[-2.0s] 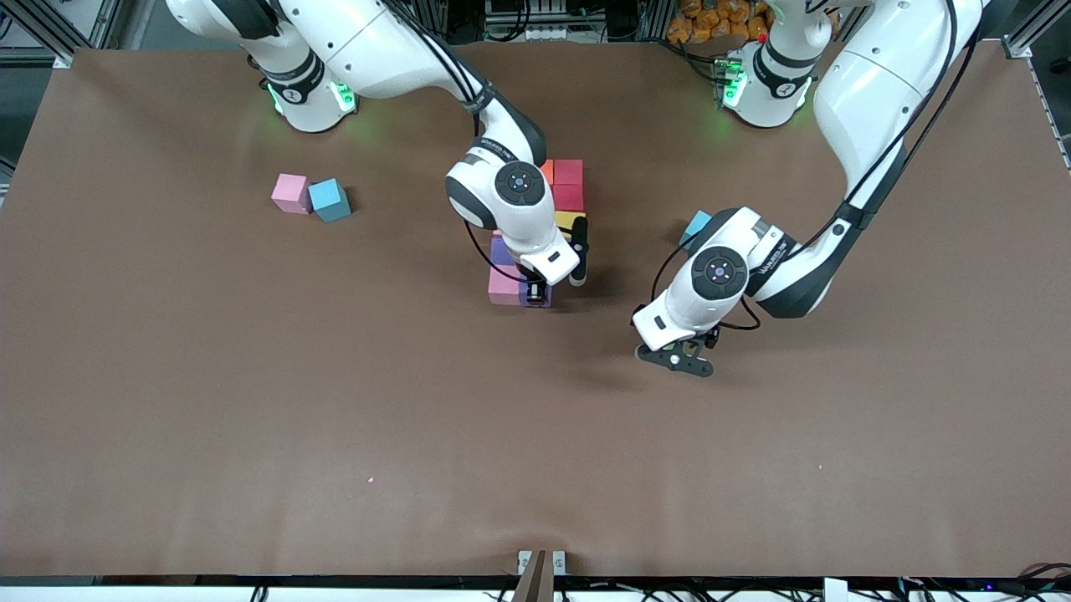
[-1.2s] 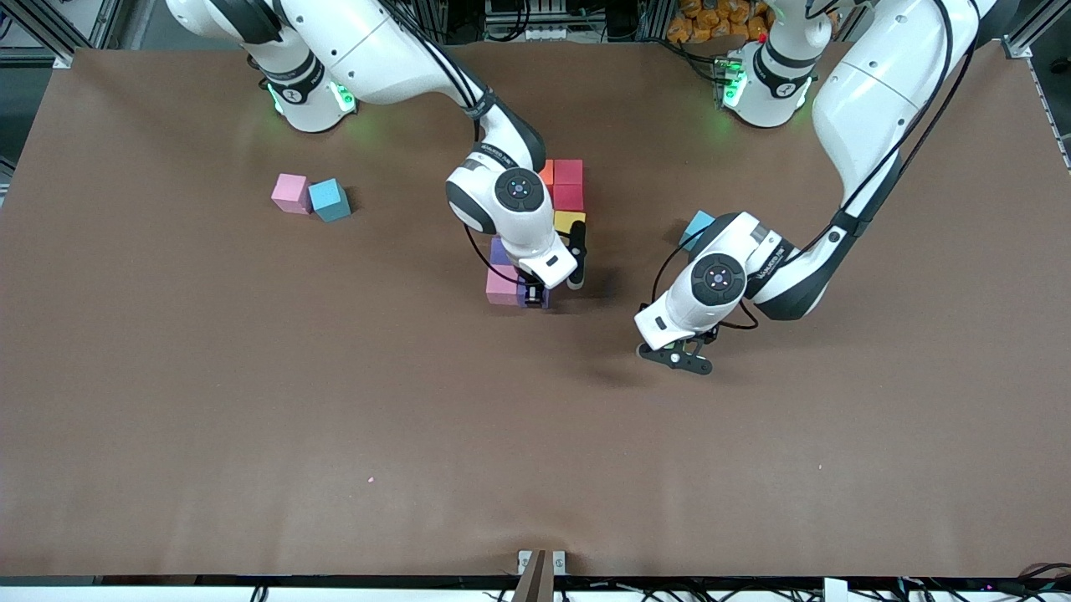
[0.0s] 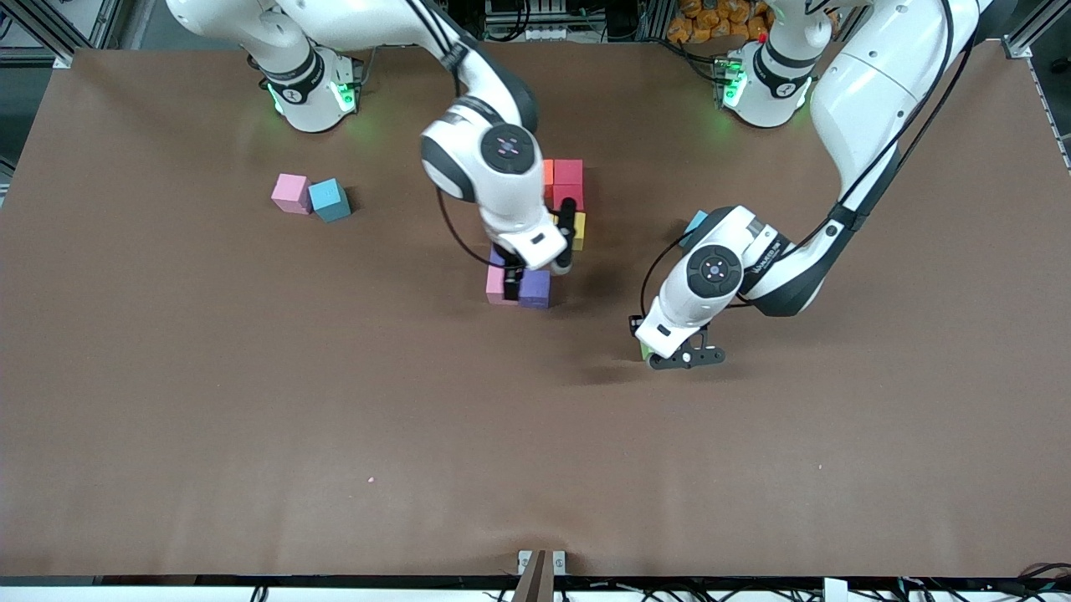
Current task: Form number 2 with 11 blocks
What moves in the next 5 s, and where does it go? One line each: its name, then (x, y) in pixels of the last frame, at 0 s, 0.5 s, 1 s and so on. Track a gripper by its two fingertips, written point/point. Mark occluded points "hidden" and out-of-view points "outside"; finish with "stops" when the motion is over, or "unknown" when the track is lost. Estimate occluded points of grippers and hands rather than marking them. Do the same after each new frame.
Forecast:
green block: (656, 344) (633, 330) (610, 316) (591, 304) (579, 297) (574, 296) stops
robot's left gripper: (645, 335)/(672, 332) (614, 327)/(637, 314) (588, 316)/(603, 295) (579, 309)/(587, 284) (568, 305)/(573, 280) (568, 306)/(572, 281) (563, 303)/(566, 278) (559, 307)/(562, 282) (557, 308)/(559, 283) (557, 312)/(560, 276) (552, 306)/(557, 265)
robot's right gripper: (514, 295)/(520, 252) (397, 314)/(424, 267) (234, 307)/(291, 265) (173, 271)/(244, 253) (97, 254)/(167, 248) (61, 242)/(128, 242) (30, 227)/(98, 228) (19, 225)/(88, 228) stops

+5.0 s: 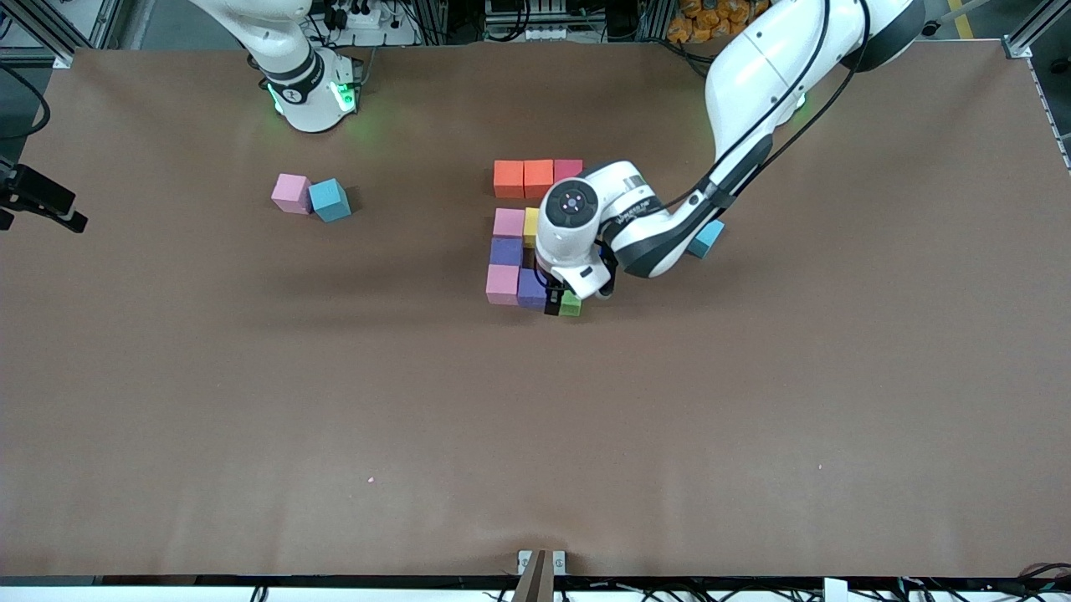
robot's left gripper: (552, 305)/(557, 264) (565, 312)/(581, 271) (647, 325)/(683, 288) (732, 334)/(782, 303) (793, 330)/(854, 311) (877, 293)/(947, 285) (887, 254)/(958, 249) (895, 218)/(967, 218) stops
robot's right gripper: (14, 224)/(83, 227) (18, 224)/(87, 227) (14, 224)/(85, 225) (42, 228)/(109, 233) (60, 233)/(127, 236) (51, 232)/(117, 237) stops

